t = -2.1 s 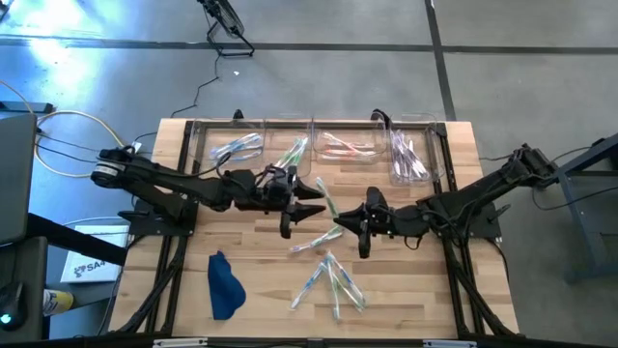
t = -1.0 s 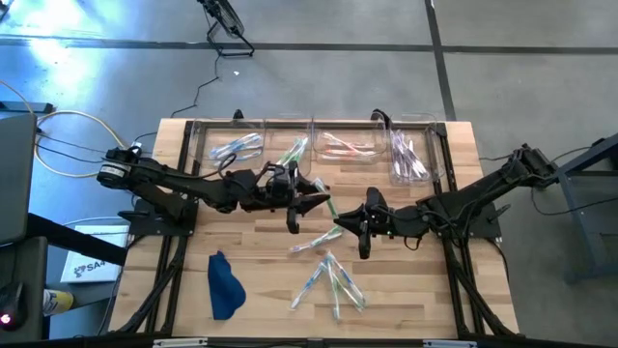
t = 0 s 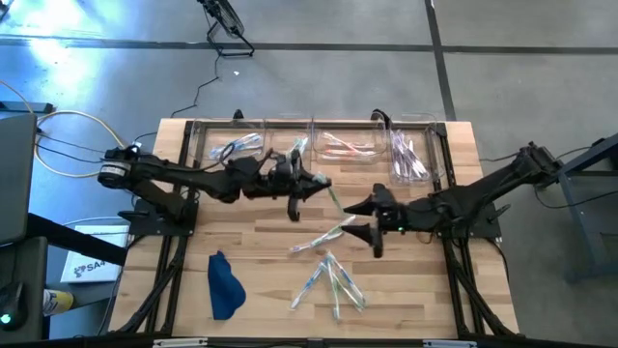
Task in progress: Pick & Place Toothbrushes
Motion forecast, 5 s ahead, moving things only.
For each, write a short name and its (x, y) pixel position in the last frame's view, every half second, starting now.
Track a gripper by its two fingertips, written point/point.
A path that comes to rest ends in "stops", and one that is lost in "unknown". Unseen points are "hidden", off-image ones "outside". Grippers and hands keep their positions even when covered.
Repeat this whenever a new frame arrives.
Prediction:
green wrapped toothbrush: (332, 194) (317, 171) (296, 146) (294, 150) (293, 154) stops
robot's left gripper: (332, 182)/(332, 183) (319, 163)/(319, 163) (296, 129)/(297, 129) (288, 132)/(288, 132) (293, 143)/(293, 143) (290, 144)/(292, 146) (288, 143)/(294, 147) (288, 142)/(295, 147) (285, 143)/(294, 150) (287, 127)/(298, 139) (289, 129)/(299, 141)
robot's right gripper: (343, 228)/(344, 212) (374, 221)/(375, 208) (362, 230)/(365, 218) (350, 238)/(353, 227) stops

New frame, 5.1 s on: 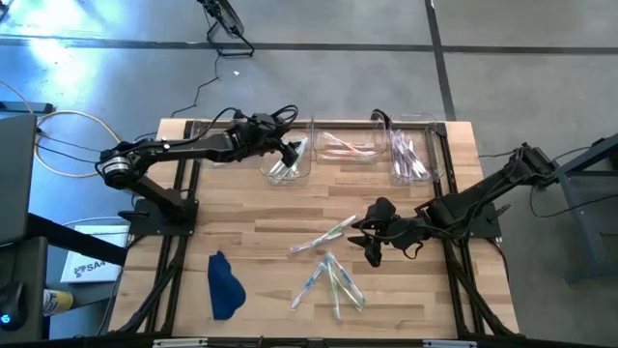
robot's left gripper: (290, 129)/(300, 142) (305, 144)/(313, 159) (309, 166)/(314, 186) (309, 194)/(311, 216) (308, 208)/(309, 231) (310, 223)/(307, 246) (309, 227)/(305, 250) (295, 225)/(292, 246) (298, 233)/(295, 253) (297, 238)/(295, 257) (294, 240)/(294, 258)

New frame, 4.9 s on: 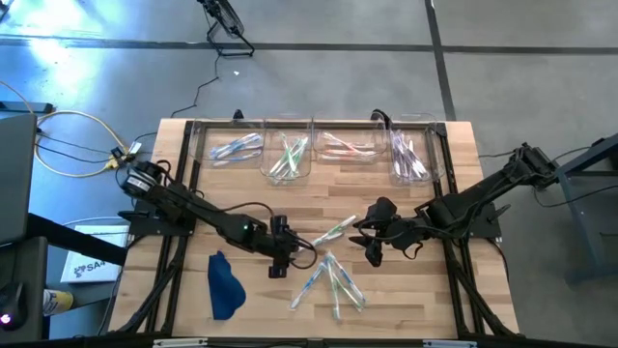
green wrapped toothbrush: (333, 231) (333, 231) (333, 231) (333, 231) (333, 231) (333, 231) (334, 234) (334, 237) (337, 230) (338, 220) (337, 218)
purple wrapped toothbrush: (317, 242) (317, 242) (317, 242) (317, 242) (317, 242) (317, 242) (319, 247) (322, 253) (329, 245) (337, 235) (323, 235)
robot's left gripper: (295, 240)/(294, 258) (293, 240)/(294, 257) (293, 238)/(294, 256) (296, 238)/(297, 256) (294, 239)/(296, 256) (296, 242)/(298, 258) (297, 246)/(298, 253) (299, 259)/(299, 259) (311, 252)/(311, 252) (319, 246)/(319, 246) (321, 236)/(321, 236)
robot's right gripper: (350, 238)/(354, 227) (350, 238)/(354, 227) (350, 238)/(354, 227) (350, 238)/(354, 227) (350, 238)/(354, 227) (350, 238)/(354, 226) (350, 238)/(354, 226) (350, 238)/(354, 227) (351, 239)/(354, 228) (354, 265)/(354, 253) (352, 265)/(350, 253)

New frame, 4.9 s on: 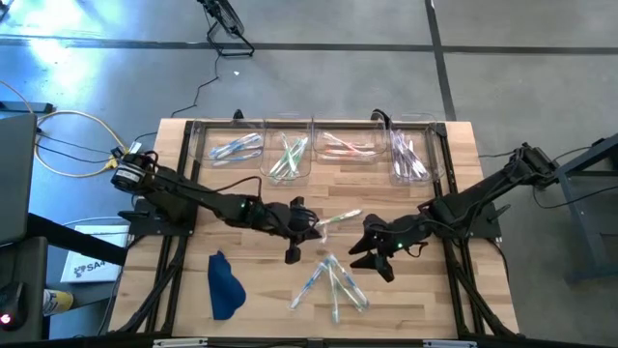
purple wrapped toothbrush: (323, 235) (323, 235) (324, 236) (324, 237) (324, 238) (324, 238) (326, 237) (326, 237) (330, 236) (346, 227) (380, 180)
robot's left gripper: (321, 237)/(321, 237) (321, 236)/(321, 236) (321, 238)/(321, 238) (324, 238)/(324, 238) (323, 239)/(323, 239) (325, 239)/(325, 239) (325, 239)/(325, 239) (325, 239)/(325, 239) (327, 234)/(325, 243) (323, 190)/(321, 207) (317, 181)/(315, 198)
robot's right gripper: (351, 266)/(350, 254) (357, 258)/(355, 246) (373, 246)/(370, 235) (362, 240)/(363, 231) (338, 248)/(339, 229) (327, 245)/(329, 231) (328, 239)/(328, 238) (328, 241)/(328, 240) (331, 240)/(331, 239) (346, 229)/(346, 229) (375, 177)/(375, 177)

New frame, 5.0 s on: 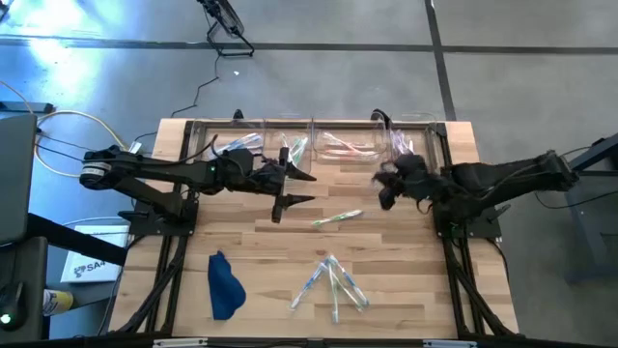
purple wrapped toothbrush: (380, 180) (400, 166) (406, 159) stops
robot's right gripper: (375, 177)/(375, 177) (407, 151)/(407, 151) (412, 146)/(412, 146) (406, 154)/(407, 154) (403, 150)/(413, 150) (389, 139)/(393, 140) (378, 147)/(378, 147) (368, 153)/(368, 152) (360, 161)/(360, 160) (351, 176)/(351, 175) (347, 195)/(347, 195)

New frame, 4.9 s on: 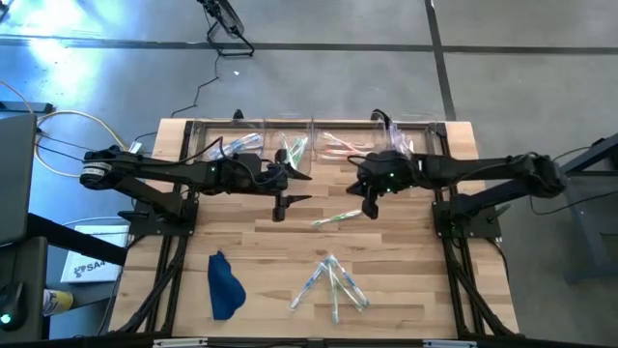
robot's left gripper: (312, 179)/(312, 196) (312, 180)/(311, 196) (312, 180)/(311, 196) (312, 180)/(311, 196) (312, 180)/(311, 196) (312, 180)/(311, 196) (312, 180)/(311, 196) (311, 180)/(311, 197) (311, 180)/(311, 197) (310, 175)/(310, 192) (297, 164)/(297, 182)
robot's right gripper: (347, 191)/(347, 191) (346, 202)/(346, 201) (347, 221)/(346, 210) (348, 221)/(347, 209) (349, 220)/(349, 209) (349, 221)/(348, 211) (349, 221)/(348, 211) (348, 223)/(348, 213) (349, 220)/(349, 217) (352, 220)/(352, 218) (353, 219)/(353, 216)

